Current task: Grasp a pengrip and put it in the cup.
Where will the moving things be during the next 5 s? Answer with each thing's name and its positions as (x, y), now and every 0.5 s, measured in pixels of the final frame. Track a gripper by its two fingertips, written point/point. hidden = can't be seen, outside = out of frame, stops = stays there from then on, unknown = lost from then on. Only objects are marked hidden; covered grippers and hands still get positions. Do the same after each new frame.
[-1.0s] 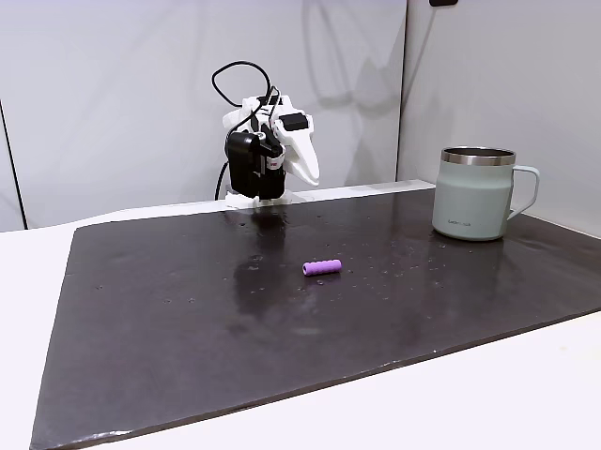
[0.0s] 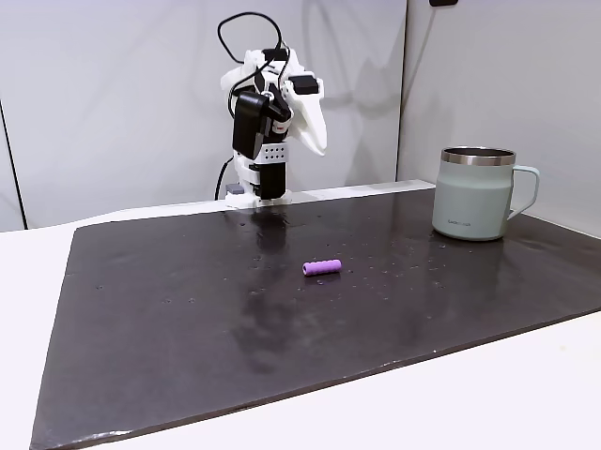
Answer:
purple pen grip: (322, 267) (322, 267) (322, 267) (322, 267) (322, 267) (317, 261) (315, 158) (366, 108) (423, 101) (471, 104) (480, 108)
white robot gripper: (321, 156)/(325, 150) (326, 134)/(336, 112) (322, 170)/(331, 161) (315, 220)/(327, 225) (314, 263)/(329, 278) (315, 261)/(317, 266) (313, 159)/(316, 162) (364, 111)/(368, 111) (419, 103)/(426, 101) (466, 106)/(477, 103) (475, 113)/(492, 104)

